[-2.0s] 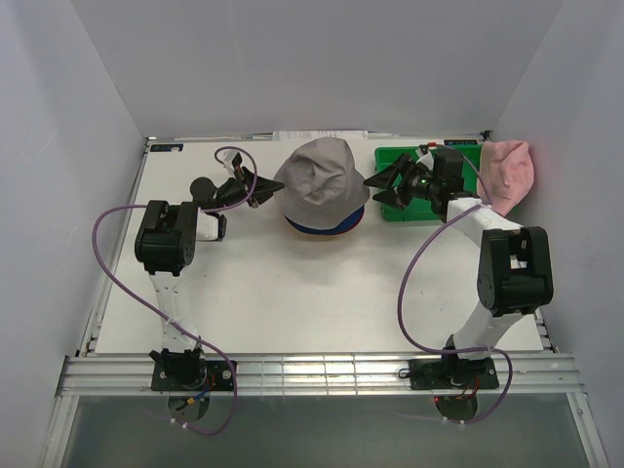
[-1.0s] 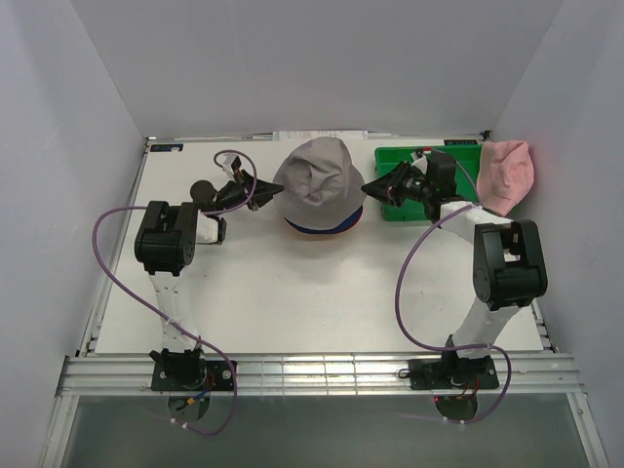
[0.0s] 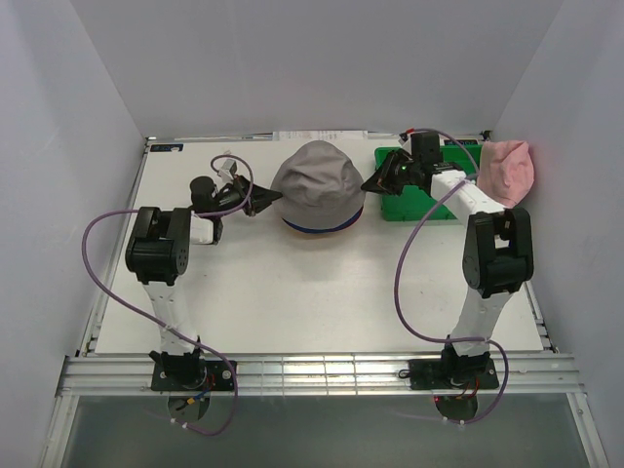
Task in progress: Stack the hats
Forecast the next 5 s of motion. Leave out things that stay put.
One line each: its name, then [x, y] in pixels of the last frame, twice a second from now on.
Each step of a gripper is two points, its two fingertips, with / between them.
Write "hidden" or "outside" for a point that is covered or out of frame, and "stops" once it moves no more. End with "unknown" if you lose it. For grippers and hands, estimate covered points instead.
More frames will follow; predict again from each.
robot's left gripper: [280, 195]/[280, 195] [275, 203]/[275, 194] [271, 176]/[273, 169] [273, 165]/[276, 157] [276, 154]/[278, 147] [290, 156]/[291, 150] [290, 158]/[290, 158] [285, 174]/[285, 174] stops
robot's right gripper: [364, 188]/[364, 188] [368, 181]/[368, 181] [363, 161]/[364, 161] [354, 163]/[355, 163] [351, 169]/[352, 169] [350, 170]/[351, 170] [350, 173]/[351, 173] [352, 176]/[353, 176] [373, 156]/[385, 161] [365, 195]/[375, 204] [361, 195]/[369, 205]

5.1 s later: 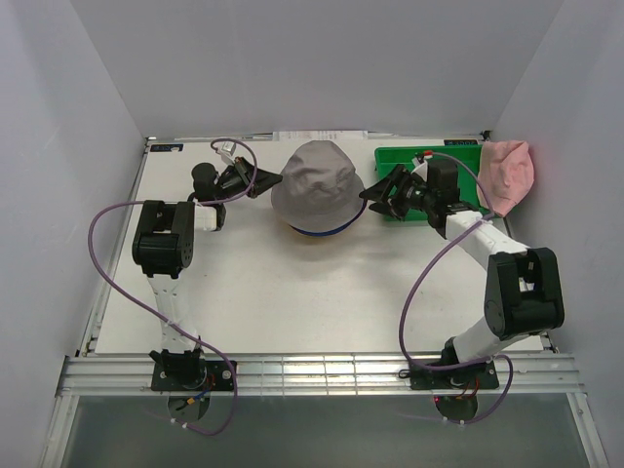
robot's right gripper: [360, 194]/[368, 205] [349, 196]/[357, 208] [350, 202]/[359, 214] [350, 201]/[358, 212] [350, 201]/[357, 212] [351, 202]/[355, 210] stops

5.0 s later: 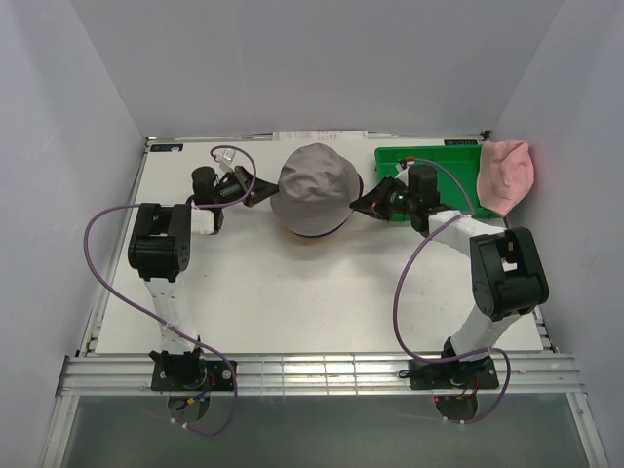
robot's left gripper: [279, 188]/[279, 188] [275, 193]/[276, 191] [272, 198]/[273, 197] [256, 187]/[263, 179] [257, 166]/[266, 159] [271, 180]/[280, 175] [269, 184]/[279, 180] [268, 189]/[277, 185] [267, 191]/[276, 187] stops
robot's right gripper: [353, 205]/[353, 205] [354, 203]/[354, 203] [354, 203]/[354, 203] [355, 203]/[367, 213] [405, 163]/[427, 173] [481, 178]/[505, 192] [493, 191]/[516, 206] [493, 197]/[511, 210] [493, 198]/[511, 210] [496, 204]/[514, 216] [501, 211]/[502, 211]

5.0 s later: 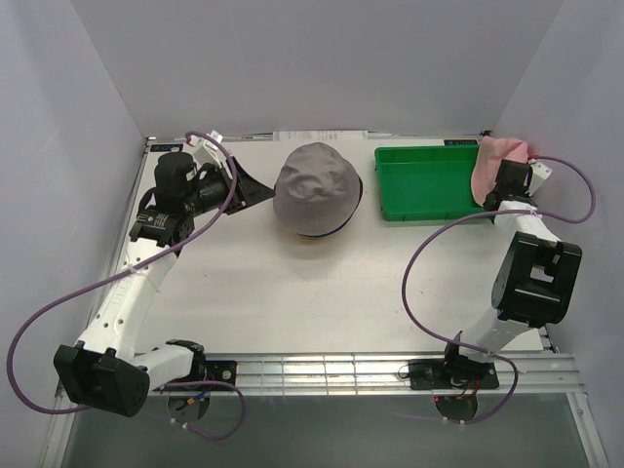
pink bucket hat: [498, 169] [489, 160] [459, 145] [444, 126] [423, 134] [409, 136] [408, 141] [402, 141] [396, 140] [366, 143] [335, 148]
robot's left gripper: [264, 195]/[274, 191] [267, 185]/[274, 182] [296, 162]/[304, 157] [361, 152]/[367, 142] [373, 138]/[375, 121] [377, 142]/[378, 124] [376, 140]/[377, 122] [375, 130]/[375, 126] [376, 134]/[376, 134] [346, 138]/[346, 138] [319, 144]/[319, 144]
robot's right gripper: [502, 211]/[502, 211] [484, 169]/[484, 169] [456, 124]/[456, 124] [454, 106]/[454, 106] [426, 114]/[426, 114] [407, 120]/[407, 120] [408, 127]/[408, 127] [397, 136]/[397, 136] [373, 151]/[373, 151] [346, 159]/[346, 159] [319, 168]/[319, 168]

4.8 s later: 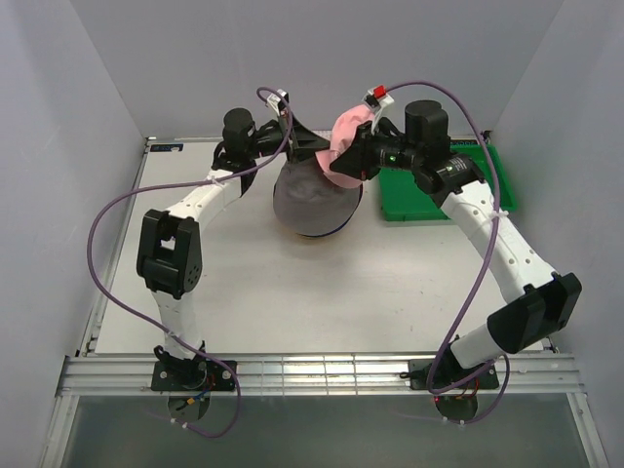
pink bucket hat: [347, 146] [322, 149] [315, 156] [308, 163] [306, 168] [310, 170] [312, 172] [311, 174] [311, 176] stops
robot's left gripper: [331, 143]/[331, 143] [307, 148]/[307, 148] [294, 159]/[294, 159] [281, 166]/[281, 166] [278, 173]/[278, 173] [278, 178]/[278, 178] [279, 182]/[279, 182] [279, 186]/[279, 186] [279, 188]/[279, 188] [279, 193]/[279, 193] [279, 200]/[279, 200]
robot's right gripper: [329, 166]/[329, 166] [311, 172]/[311, 172] [311, 180]/[312, 180] [312, 191]/[314, 189] [313, 194]/[325, 188] [346, 182]/[360, 182] [355, 179]/[366, 189] [353, 175]/[360, 185] [356, 183]/[356, 184] [359, 191]/[359, 191] [358, 189]/[358, 189]

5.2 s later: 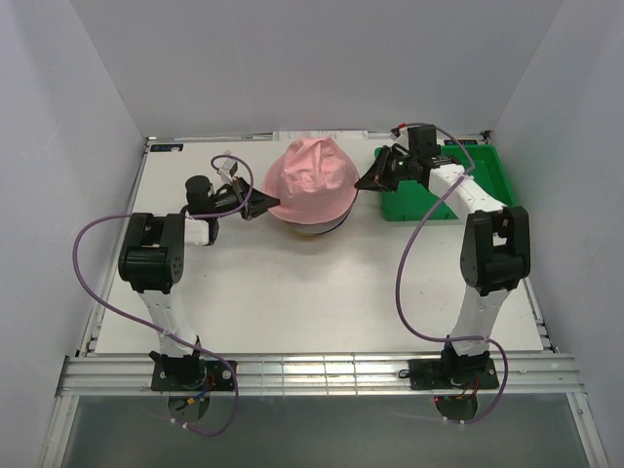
robot's left gripper: [279, 202]/[279, 202] [278, 206]/[279, 205] [272, 201]/[274, 194] [266, 170]/[269, 163] [268, 171]/[271, 164] [273, 168]/[276, 162] [278, 166]/[278, 165] [277, 173]/[277, 173] [274, 180]/[274, 180] [274, 183]/[274, 183] [266, 185]/[266, 185]
robot's right gripper: [357, 186]/[357, 186] [357, 186]/[357, 186] [360, 176]/[360, 176] [355, 168]/[355, 168] [350, 169]/[350, 169] [349, 169]/[349, 169] [349, 169]/[349, 169] [349, 168]/[349, 168] [349, 170]/[349, 170] [349, 171]/[349, 171] [360, 179]/[360, 179]

